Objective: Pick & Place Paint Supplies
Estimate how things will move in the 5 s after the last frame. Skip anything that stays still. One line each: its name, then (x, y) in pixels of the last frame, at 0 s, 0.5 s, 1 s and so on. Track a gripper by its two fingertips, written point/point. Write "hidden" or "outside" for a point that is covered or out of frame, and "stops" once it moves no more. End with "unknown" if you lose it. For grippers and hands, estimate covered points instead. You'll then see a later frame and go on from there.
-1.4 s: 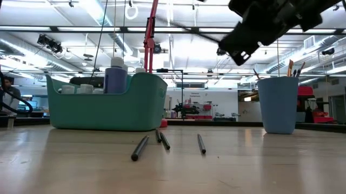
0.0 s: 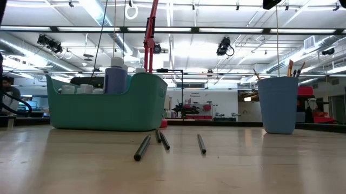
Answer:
black paintbrush with pale tip: hidden hidden hidden hidden (240, 6) (240, 6) (241, 10) (242, 16) (243, 23) (258, 59) (267, 86)
robot's left gripper: outside outside outside outside outside outside outside outside (223, 1)/outside outside outside
robot's right gripper: outside outside outside outside outside outside outside outside (234, 9)/(233, 10) (253, 55)/(253, 55) (250, 54)/(253, 56)

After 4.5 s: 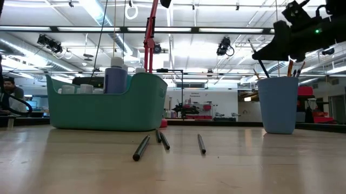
black paintbrush with pale tip: (258, 59) (267, 86) (271, 98) (271, 98) (271, 98) (271, 98) hidden hidden hidden hidden hidden
thin black paintbrush: (201, 144) (201, 144) (201, 144) (201, 144) (201, 144) (201, 144) (201, 144) (201, 144) (197, 143) (181, 142) (174, 143)
black paintbrush with pointed orange tip: (164, 141) (164, 141) (164, 141) (164, 141) (164, 141) (164, 141) (164, 141) (164, 141) (164, 141) (157, 139) (152, 137)
black paintbrush with flat orange tip: (158, 135) (158, 135) (158, 135) (158, 135) (158, 135) (158, 135) (158, 135) (158, 135) (158, 135) (147, 135) (138, 134)
thick black paintbrush: (142, 148) (142, 148) (142, 148) (142, 148) (142, 148) (142, 148) (142, 148) (142, 148) (142, 148) (85, 142) (26, 135)
robot's left gripper: outside outside outside (222, 47)/(232, 38) (201, 111)/(213, 106) (217, 90)/(223, 87) (151, 110)/(153, 109) (135, 100)/(136, 100) (137, 98)/(138, 97) (137, 98)/(138, 97) (140, 97)/(141, 97)
robot's right gripper: (253, 55)/(253, 55) (250, 54)/(253, 56) (249, 14)/(248, 22) outside outside outside (249, 8)/(232, 16) (218, 115)/(198, 110) (204, 141)/(190, 137) (199, 140)/(195, 140) (180, 154)/(169, 151)

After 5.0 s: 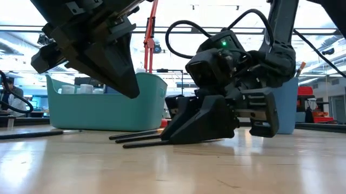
thin black paintbrush: (174, 143) (170, 142) (191, 116) (222, 86) (260, 64) (281, 64) (287, 67) (284, 78) (285, 94) stops
thick black paintbrush: (26, 135) (6, 132) (3, 130) stops
robot's left gripper: (140, 97)/(141, 97) (143, 95)/(144, 95) (134, 100)/(135, 99) (136, 98)/(137, 98) (138, 97)/(139, 97) (141, 96)/(142, 95) (151, 90)/(153, 89) (153, 90)/(154, 89) (153, 89)/(155, 88) (149, 77)/(150, 76) (114, 78)/(115, 77)
robot's right gripper: (180, 154)/(169, 151) (177, 160)/(169, 157) (177, 138)/(177, 138) (214, 89)/(214, 89) (255, 67)/(254, 66) (273, 62)/(273, 61) (288, 67)/(287, 67) (279, 73)/(274, 71) (276, 74)/(268, 70) (260, 26)/(254, 25) outside

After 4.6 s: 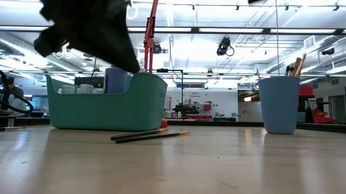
black paintbrush with pointed orange tip: (152, 137) (152, 137) (152, 137) (152, 137) (152, 137) (151, 136) (161, 138) (165, 138) (165, 138) (167, 138) (169, 138)
robot's left gripper: (141, 74)/(142, 73) (108, 81)/(110, 81) (105, 87)/(106, 87) (106, 87)/(107, 87) (107, 87)/(109, 87) (107, 88)/(109, 87) (107, 87)/(109, 87) (109, 88)/(111, 87) (112, 87)/(113, 87) (117, 85)/(119, 85) (118, 85)/(120, 85)
robot's right gripper: (256, 5)/(250, 6) outside (181, 93)/(172, 91) (167, 120)/(161, 118) (171, 138)/(164, 137) (173, 142)/(172, 142) (184, 117)/(184, 117) (188, 93)/(185, 93) (167, 126)/(150, 120) (157, 137)/(143, 134) (160, 143)/(147, 139)

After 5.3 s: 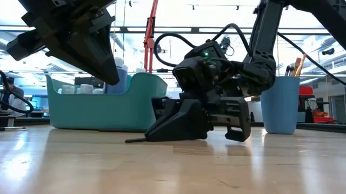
black paintbrush with pointed orange tip: (170, 138) (199, 96) (228, 53) (249, 50) (280, 63) (282, 71) (272, 76) (270, 94) (269, 99) stops
robot's left gripper: (120, 84)/(121, 83) (120, 84)/(121, 83) (123, 83)/(124, 83) (123, 83)/(125, 83) (135, 76)/(137, 75) (147, 88)/(148, 88) (146, 89)/(147, 89) (147, 63)/(148, 63) (112, 45)/(113, 45) (59, 58)/(59, 58) (54, 79)/(54, 79)
robot's right gripper: (158, 146)/(155, 145) (160, 106)/(159, 106) (211, 58)/(210, 58) (235, 51)/(235, 51) (278, 69)/(278, 68) (285, 73)/(283, 73) (269, 74)/(267, 74) (274, 76)/(264, 73) (257, 40)/(250, 38) outside (176, 42)/(175, 46)

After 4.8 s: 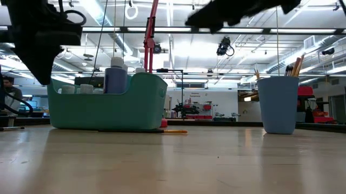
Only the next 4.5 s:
black paintbrush with flat orange tip: (143, 131) (143, 131) (143, 131) (144, 131) (161, 117) (204, 84) (242, 53) (259, 41) (266, 40) (273, 40)
robot's left gripper: (47, 83)/(47, 83) (58, 78)/(59, 78) (62, 78)/(63, 78) (62, 78)/(63, 78) (62, 78)/(63, 78) (64, 78)/(65, 78) (70, 77)/(71, 77) (76, 76)/(77, 76) (77, 76)/(78, 75) (80, 74)/(80, 74)
robot's right gripper: (189, 17)/(187, 21) (167, 80)/(168, 83) (167, 129)/(169, 130) (170, 134)/(170, 133) (180, 126)/(180, 126) (219, 76)/(219, 76) (257, 45)/(257, 45) (284, 32)/(284, 32) (278, 32)/(278, 32) (279, 34)/(279, 34)

